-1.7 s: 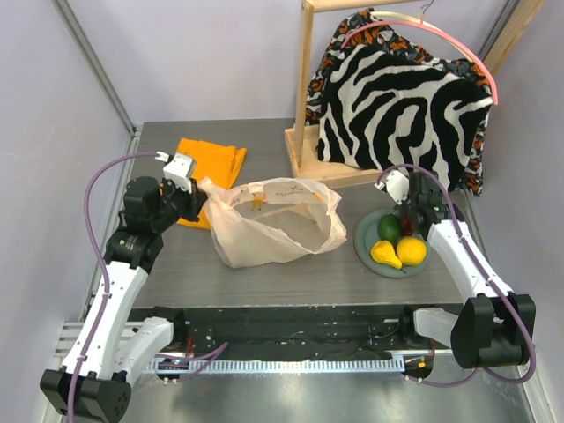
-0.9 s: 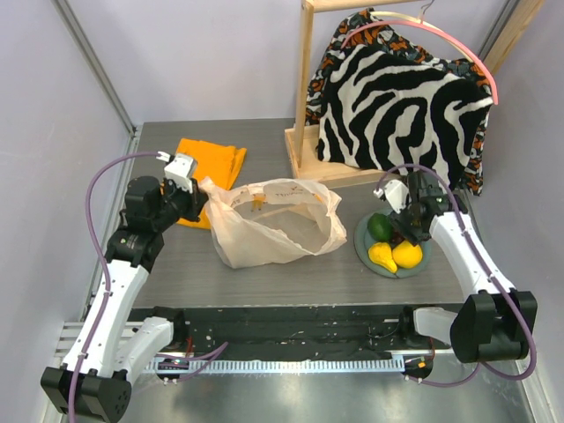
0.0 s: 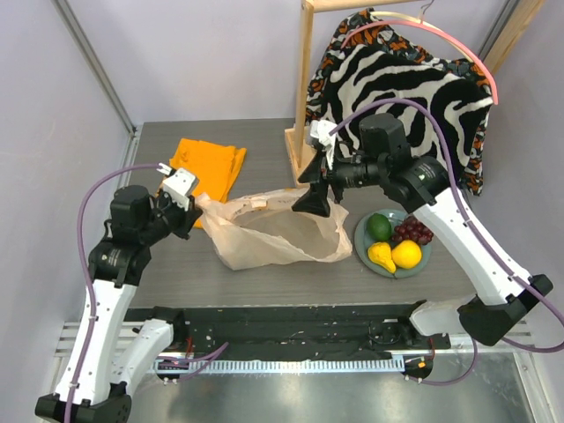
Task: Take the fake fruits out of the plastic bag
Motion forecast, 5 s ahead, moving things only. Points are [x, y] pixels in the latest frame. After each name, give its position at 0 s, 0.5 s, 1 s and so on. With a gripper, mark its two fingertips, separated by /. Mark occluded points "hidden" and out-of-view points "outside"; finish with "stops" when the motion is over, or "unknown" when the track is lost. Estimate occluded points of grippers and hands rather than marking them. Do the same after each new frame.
translucent plastic bag with banana print: [276, 229] [273, 237] [272, 237] [267, 235] [251, 240] [239, 238] [230, 234] [232, 230] [250, 204] [267, 197] [256, 193]
dark purple plum: hidden [241, 250] [240, 251] [237, 253] [229, 259] [220, 254] [213, 248] [214, 242] [264, 207] [267, 215] [273, 231]
dark green avocado: hidden [235, 239] [236, 240] [234, 243] hidden hidden hidden hidden [224, 240] hidden hidden
robot's left gripper: [201, 209]/[202, 210] [198, 235]/[198, 235] [201, 237]/[201, 237] [199, 237]/[200, 237] [184, 271]/[184, 271] [181, 275]/[181, 275] [182, 276]/[182, 276] [182, 270]/[182, 270] [201, 237]/[202, 237] [211, 223]/[211, 223] [215, 166]/[215, 166]
robot's right gripper: [293, 205]/[299, 179] [268, 233]/[268, 221] [250, 240]/[249, 214] [256, 240]/[256, 240] [255, 263]/[255, 263] [222, 249]/[229, 238] [214, 276]/[225, 255] [224, 252]/[235, 233] [256, 195]/[271, 178] [261, 221]/[266, 199] [266, 243]/[269, 222]

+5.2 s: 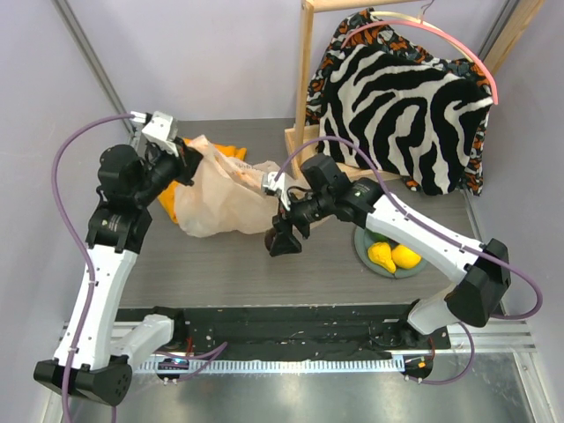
translucent plastic bag with banana print: [240, 194] [237, 176] [246, 181] [247, 182] [247, 183] [249, 185] [243, 198] [240, 196] [239, 180] [252, 153] [264, 203]
dark purple plum: [276, 239] [296, 259] hidden hidden hidden [368, 237] stops
robot's left gripper: [203, 149]/[203, 149] [191, 149]/[191, 149] [198, 165]/[198, 165] [198, 166]/[198, 166] [199, 168]/[200, 168] [203, 170]/[203, 170] [205, 190]/[205, 191] [198, 216]/[199, 216] [193, 137]/[194, 137] [219, 186]/[219, 186] [218, 239]/[218, 240]
robot's right gripper: [271, 251]/[274, 230] [295, 272]/[295, 251] [355, 263]/[358, 240] [354, 246]/[360, 224] [363, 248]/[369, 227] [345, 225]/[356, 198] [280, 210]/[289, 180] [272, 184]/[280, 153] [279, 125]/[286, 112] [303, 185]/[312, 170] [281, 214]/[287, 203]

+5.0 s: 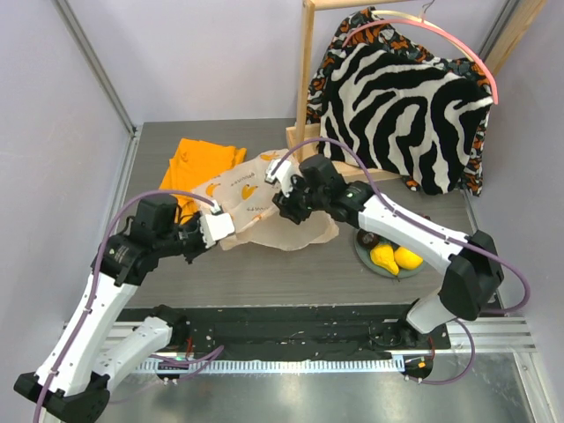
translucent plastic bag with banana print: [264, 203] [269, 197] [263, 197] [254, 201] [239, 198] [226, 196] [247, 199] [251, 196] [250, 195] [232, 206] [218, 214]
robot's left gripper: [218, 239]/[218, 240] [223, 228]/[223, 229] [222, 228]/[222, 229] [215, 241]/[216, 242] [217, 244]/[218, 244] [219, 245]/[219, 246] [220, 246]/[220, 247] [221, 236]/[221, 237] [221, 230]/[222, 230] [227, 246]/[227, 246] [228, 254]/[228, 254]
robot's right gripper: [281, 214]/[287, 203] [282, 219]/[282, 218] [274, 219]/[274, 219] [237, 205]/[249, 192] [217, 207]/[238, 193] [216, 209]/[232, 202] [236, 202]/[241, 200] [245, 217]/[248, 213] [236, 207]/[254, 199] [216, 209]/[237, 200] [216, 223]/[227, 214]

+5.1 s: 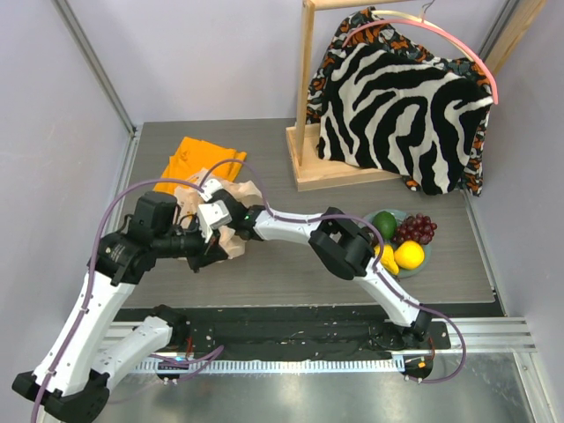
translucent plastic bag with banana print: [218, 214] [224, 214] [238, 201] [247, 193] [251, 189] [251, 189] [251, 189] [250, 189] [252, 188] [256, 188] [259, 188]
round yellow apple: [409, 255] [409, 255] [409, 255] [409, 255] [409, 255] [409, 255] [409, 255] [410, 276] [417, 296] [428, 302] [428, 305]
bunch of dark red grapes: [414, 230] [414, 230] hidden [414, 230] [414, 230] [414, 230] [414, 230] [414, 240] [413, 248] stops
dark green avocado: hidden hidden [256, 225] [321, 215] [385, 196] [401, 187] [404, 200] [404, 214] [405, 217] stops
robot's left gripper: [228, 254]/[228, 255] [215, 255]/[215, 255] [214, 241]/[214, 241] [217, 226]/[218, 226] [222, 221]/[222, 222] [222, 222]/[222, 222] [218, 225]/[219, 225] [217, 226]/[218, 226] [218, 226]/[218, 227] [224, 224]/[226, 225] [229, 208]/[243, 226]
robot's right gripper: [216, 222]/[227, 214] [236, 209]/[247, 198] [262, 238]/[269, 227] [313, 233]/[314, 213] [397, 207]/[401, 191] [418, 191]/[414, 176] [422, 201]/[414, 188] [423, 220]/[414, 207] [424, 225]/[412, 207] [451, 215]/[443, 187] [444, 263]/[468, 246]

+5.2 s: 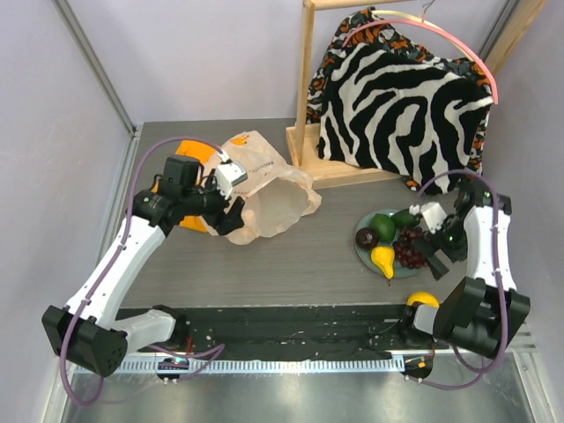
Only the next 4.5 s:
round yellow apple: [423, 306] [421, 305] [419, 305] [422, 298] [434, 277] [408, 251] [394, 236] stops
robot's left gripper: [230, 205]/[244, 224] [224, 208]/[240, 228] [223, 207]/[238, 227] [225, 202]/[240, 221] [226, 202]/[241, 222] [226, 206]/[241, 226] [224, 205]/[239, 225] [222, 203]/[241, 228] [210, 167]/[237, 189] [159, 198]/[194, 199]
robot's right gripper: [436, 277]/[460, 259] [428, 303]/[442, 283] [432, 314]/[439, 295] [430, 310]/[433, 304] [448, 281]/[451, 270] [433, 231]/[435, 217] [405, 242]/[406, 230] [406, 243]/[411, 218] [388, 196]/[417, 175] [397, 214]/[431, 207]

